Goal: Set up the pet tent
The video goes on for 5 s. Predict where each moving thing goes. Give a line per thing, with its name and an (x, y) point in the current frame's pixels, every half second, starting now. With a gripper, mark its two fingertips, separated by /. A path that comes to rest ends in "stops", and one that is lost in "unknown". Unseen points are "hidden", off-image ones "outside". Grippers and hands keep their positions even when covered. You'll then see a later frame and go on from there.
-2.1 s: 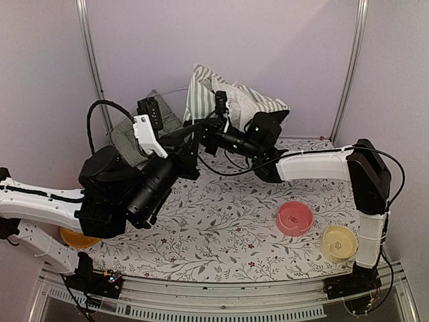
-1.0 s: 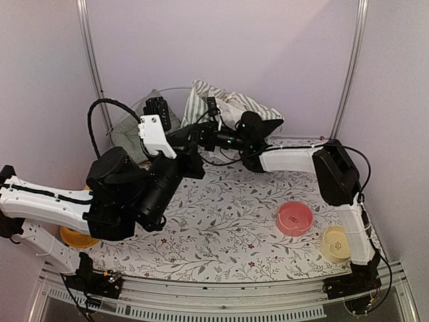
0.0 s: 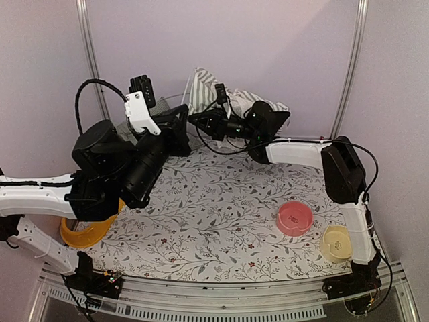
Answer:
striped fabric pet tent: (233, 111) (231, 124) (230, 136) (246, 151) (265, 168) (270, 172) (271, 174) (271, 176) (271, 176) (267, 157) (261, 128)
thin white tent pole: (195, 76) (189, 90) (183, 105) (195, 120) (211, 135) (216, 149) (219, 166) (219, 174) (219, 178) (217, 147) (215, 103)
thin white tent pole: (182, 95) hidden hidden hidden hidden hidden hidden hidden hidden hidden (208, 105)
robot's left gripper: (188, 108)/(188, 108) (171, 111)/(171, 111) (157, 123)/(157, 123) (167, 157)/(167, 157) (169, 168)/(169, 168) (159, 178)/(159, 178) (163, 210)/(163, 210) (165, 226)/(165, 226) (168, 232)/(168, 232) (167, 202)/(167, 202) (163, 170)/(163, 170)
robot's right gripper: (188, 121)/(188, 121) (170, 128)/(170, 128) (178, 140)/(178, 140) (196, 180)/(196, 180) (201, 181)/(201, 181) (204, 162)/(204, 162) (220, 205)/(220, 204) (227, 216)/(227, 216) (230, 219)/(230, 219) (214, 187)/(214, 187) (209, 136)/(209, 136)

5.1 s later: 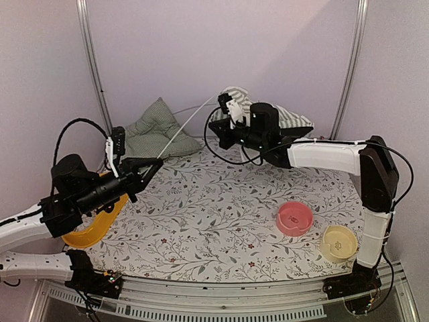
striped fabric pet tent: (260, 123) (259, 119) (258, 114) (258, 113) (258, 111) (258, 109) (258, 107) (257, 104) (257, 101) (257, 98) (258, 95)
thin white tent pole: (215, 96) (231, 104) (247, 111) (251, 104) (253, 96) (252, 91) (250, 86) (247, 83) (244, 78) (247, 74) (252, 69)
thin white tent pole: (208, 105) (209, 100) (210, 95) (211, 91) (211, 88) (211, 87) stops
robot's left gripper: (163, 163)/(163, 163) (188, 161)/(188, 161) (206, 178)/(206, 178) (219, 175)/(219, 175) (234, 168)/(234, 168) (236, 160)/(236, 160) (238, 152)/(238, 152) (236, 145)/(236, 145) (237, 132)/(237, 132) (242, 123)/(242, 123) (248, 116)/(248, 116)
robot's right gripper: (208, 126)/(209, 126) (218, 118)/(219, 118) (223, 133)/(224, 133) (235, 147)/(235, 147) (240, 146)/(240, 146) (241, 147)/(241, 146) (241, 141)/(241, 141) (239, 137)/(239, 137) (240, 133)/(240, 132) (242, 130)/(243, 129) (245, 128)/(245, 128)

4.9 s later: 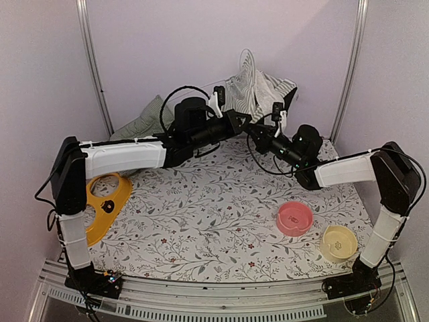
striped fabric pet tent: (258, 95) (258, 94) (258, 93) (258, 94) (259, 98) (258, 111) (256, 120) (255, 117) (254, 113) (253, 114) (252, 116)
thin white tent pole: (252, 70) (253, 67) (253, 66) (248, 63) (243, 61) (240, 66) (236, 70) (232, 66) (227, 61) stops
thin white tent pole: (209, 85) (208, 85) (208, 85) (207, 85) (207, 87) (207, 95) (206, 100) (206, 97) (206, 90) stops
robot's left gripper: (248, 116)/(248, 116) (251, 110)/(251, 110) (248, 104)/(248, 104) (245, 98)/(245, 98) (242, 88)/(242, 88) (236, 90)/(236, 90) (228, 98)/(228, 98) (223, 98)/(223, 98) (222, 94)/(222, 94) (225, 97)/(225, 97) (220, 101)/(220, 101)
robot's right gripper: (245, 128)/(245, 128) (247, 127)/(247, 127) (243, 123)/(243, 123) (240, 122)/(240, 122) (232, 132)/(232, 131) (229, 135)/(229, 135) (223, 142)/(223, 142) (220, 141)/(220, 141) (220, 139)/(220, 139) (220, 141)/(220, 141) (215, 142)/(215, 142)

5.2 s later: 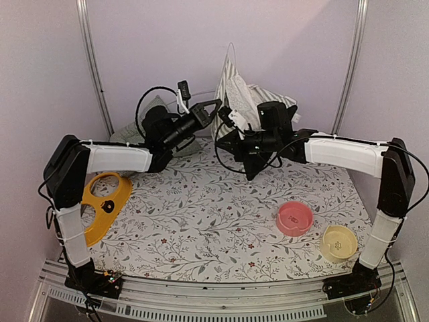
robot's left gripper: (220, 102)/(220, 102) (217, 99)/(217, 99) (221, 104)/(221, 104) (221, 107)/(221, 107) (221, 106)/(221, 106) (221, 106)/(221, 106) (221, 107)/(221, 107) (221, 110)/(221, 110) (220, 107)/(220, 107) stops
robot's right gripper: (216, 144)/(216, 144) (211, 142)/(211, 141) (209, 144)/(209, 144) (208, 136)/(208, 136) (209, 145)/(210, 144) (209, 139)/(209, 139) stops

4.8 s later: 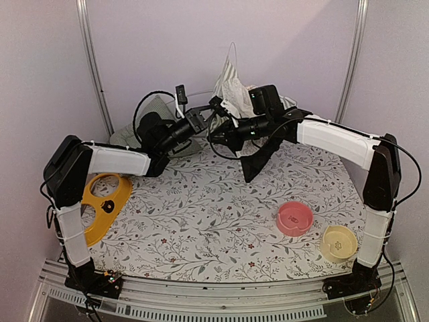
striped fabric pet tent: (251, 118) (252, 118) (252, 118) (253, 119) (253, 120) (254, 122) (269, 121) (296, 116) (310, 114) (313, 115) (316, 116)
thin white tent pole: (231, 63) (231, 63) (231, 64) (232, 66) (232, 68) (232, 73) (241, 77) (258, 80) (267, 83) (270, 86) (273, 88)
thin white tent pole: (206, 91) (206, 91) (206, 91) (207, 92) (208, 94) (209, 99) (221, 107) (241, 118) (250, 123) stops
robot's left gripper: (219, 107)/(219, 107) (220, 107)/(220, 107) (221, 108)/(221, 108) (222, 112)/(222, 112) (221, 114)/(221, 114) (216, 120)/(216, 120) (208, 120)/(208, 120) (213, 126)/(213, 126) (220, 135)/(220, 135) (223, 144)/(223, 144) (225, 145)/(225, 145)
robot's right gripper: (208, 139)/(208, 139) (208, 139)/(209, 139) (209, 138)/(209, 138) (208, 141)/(208, 141) (209, 138)/(209, 138) (217, 141)/(217, 141) (223, 167)/(230, 161) (251, 123)/(268, 119) (296, 82)/(310, 91) (239, 124)/(252, 132) (230, 121)/(239, 126)

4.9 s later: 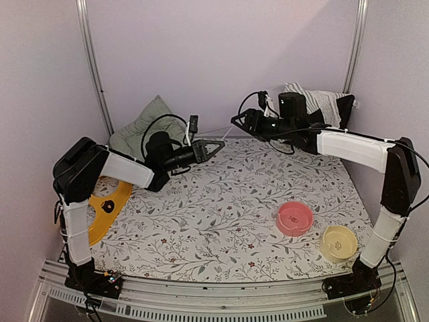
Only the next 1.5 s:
robot's left gripper: (224, 145)/(224, 145) (226, 143)/(226, 143) (228, 145)/(230, 145) (234, 138)/(236, 139)
robot's right gripper: (232, 120)/(243, 127) (228, 124)/(232, 126) (234, 130)/(234, 130) (241, 137)/(241, 137)

